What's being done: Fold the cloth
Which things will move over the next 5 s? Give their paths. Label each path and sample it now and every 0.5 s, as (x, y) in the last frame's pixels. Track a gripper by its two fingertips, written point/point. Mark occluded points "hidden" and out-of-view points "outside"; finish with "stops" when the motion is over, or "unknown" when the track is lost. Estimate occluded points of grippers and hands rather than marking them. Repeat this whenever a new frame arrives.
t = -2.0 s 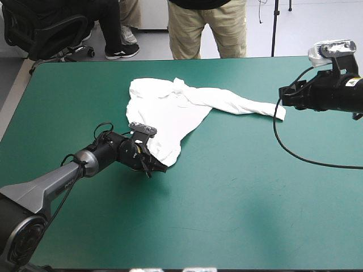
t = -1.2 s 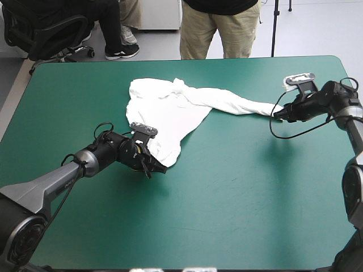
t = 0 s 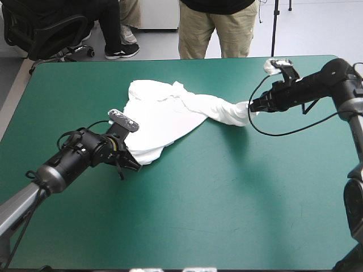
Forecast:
white cloth: (172, 115) (167, 122) (136, 79) (139, 114) (184, 134) (187, 129) stops
left gripper: (127, 151)/(125, 153) (65, 64)/(63, 66) outside outside (113, 79)/(116, 81) (132, 79)/(135, 80) (129, 76)/(142, 79) (143, 123)/(151, 133) (164, 174)/(166, 187) (171, 175)/(173, 182) (176, 174)/(175, 177)
right gripper: (251, 104)/(251, 108) (258, 40)/(258, 44) (332, 0)/(333, 0) (347, 5)/(347, 10) (284, 78)/(283, 81) (275, 85)/(276, 89) (280, 74)/(281, 85) (284, 64)/(285, 78) (283, 63)/(285, 77) (284, 64)/(288, 79) (286, 75)/(288, 90)

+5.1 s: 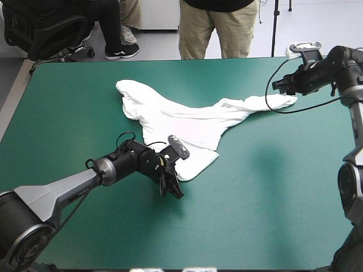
white cloth: (187, 126) (187, 126) (187, 126) (186, 126) (183, 116) (167, 102) (111, 92) (152, 114) (175, 112) (182, 116) (183, 118)
left gripper: (176, 173)/(175, 177) (176, 173)/(175, 177) (176, 173)/(175, 177) (173, 174)/(172, 177) (124, 122)/(123, 126) (74, 63)/(72, 67) outside (52, 24)/(53, 28) (114, 41)/(116, 43) (134, 68)/(145, 69) (121, 65)/(137, 68)
right gripper: (286, 79)/(288, 94) (286, 89)/(288, 98) (286, 96)/(287, 101) (283, 95)/(284, 98) (295, 62)/(295, 66) (316, 21)/(316, 24) (350, 2)/(350, 3) (349, 15)/(349, 19) (309, 44)/(309, 48) (290, 63)/(291, 73) (297, 53)/(299, 70)

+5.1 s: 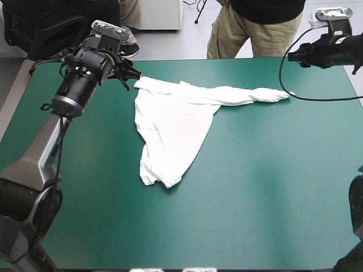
white cloth: (183, 118) (183, 118) (183, 118) (183, 118) (183, 118) (183, 118) (183, 118) (183, 118) (174, 126) (152, 104) (157, 97)
left gripper: (116, 61)/(132, 63) (142, 115)/(136, 129) (140, 165)/(148, 177) (144, 168)/(152, 177) (150, 166)/(151, 169) (150, 166)/(152, 169) (150, 166)/(151, 169) (146, 168)/(147, 172) (85, 120)/(84, 124) outside outside
right gripper: (301, 47)/(303, 66) (302, 52)/(306, 69) (298, 52)/(304, 68) (301, 52)/(308, 70) (301, 53)/(305, 72) (292, 74)/(295, 86) (284, 91)/(285, 96) (282, 89)/(283, 93) (289, 46)/(289, 49) (321, 12)/(321, 16) (328, 25)/(328, 29)

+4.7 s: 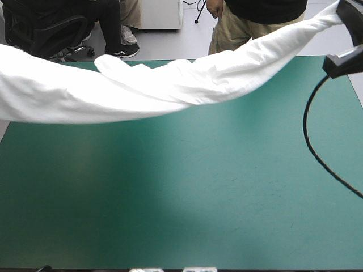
white cloth: (142, 87) (167, 104) (191, 121) (204, 131) stops
left gripper: outside outside (130, 80)/(132, 82) (140, 86)/(142, 88) (136, 90)/(150, 93) (116, 67)/(129, 72) (124, 71)/(129, 81) (149, 105)/(152, 119) (173, 146)/(178, 162) (195, 167)/(200, 181) (204, 169)/(207, 178)
right gripper: (338, 8)/(338, 12) (321, 36)/(322, 41) (305, 65)/(305, 69) (291, 87)/(292, 92) (291, 69)/(293, 83) (290, 69)/(292, 83) (293, 87)/(295, 105) (291, 105)/(294, 124) (284, 118)/(287, 134) (282, 119)/(286, 135) (302, 112)/(304, 127)

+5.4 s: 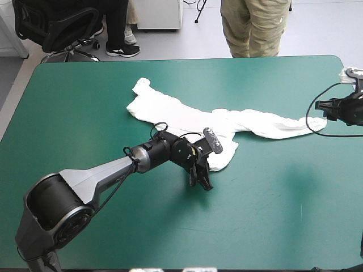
white cloth: (207, 128) (207, 128) (207, 128) (208, 122) (210, 112) (213, 102) (93, 86) (127, 97) (179, 94) (203, 98) (203, 109)
left gripper: (208, 166)/(208, 169) (208, 166)/(208, 169) (208, 166)/(208, 169) (190, 154)/(189, 158) (160, 135)/(159, 138) (130, 115)/(128, 118) outside outside (134, 34)/(136, 37) (136, 44)/(142, 47) (139, 63)/(153, 67)
right gripper: (329, 105)/(328, 118) (325, 116)/(324, 125) (318, 120)/(319, 125) (315, 99)/(316, 102) (314, 61)/(314, 65) (312, 24)/(313, 27) outside outside (342, 26)/(343, 29) (337, 32)/(338, 39) (327, 43)/(329, 57)

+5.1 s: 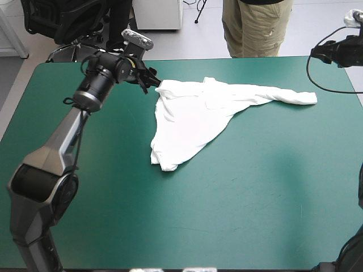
white cloth: (203, 112) (203, 112) (203, 112) (203, 111) (203, 111) (203, 111) (203, 111) (203, 111) (213, 115) (176, 101) (128, 74)
left gripper: (140, 69)/(155, 72) (150, 131)/(149, 144) (167, 159)/(179, 169) (171, 156)/(172, 160) (171, 155)/(171, 159) (171, 155)/(171, 159) (171, 156)/(171, 159) (171, 158)/(170, 161) (141, 138)/(140, 142) (107, 118)/(105, 122) outside
right gripper: (324, 46)/(327, 62) (312, 38)/(329, 54) (295, 44)/(312, 59) (305, 47)/(319, 62) (306, 60)/(314, 74) (305, 75)/(307, 88) (307, 89)/(308, 95) (308, 81)/(309, 85) (318, 37)/(319, 40) (325, 13)/(326, 17) (326, 10)/(326, 14)

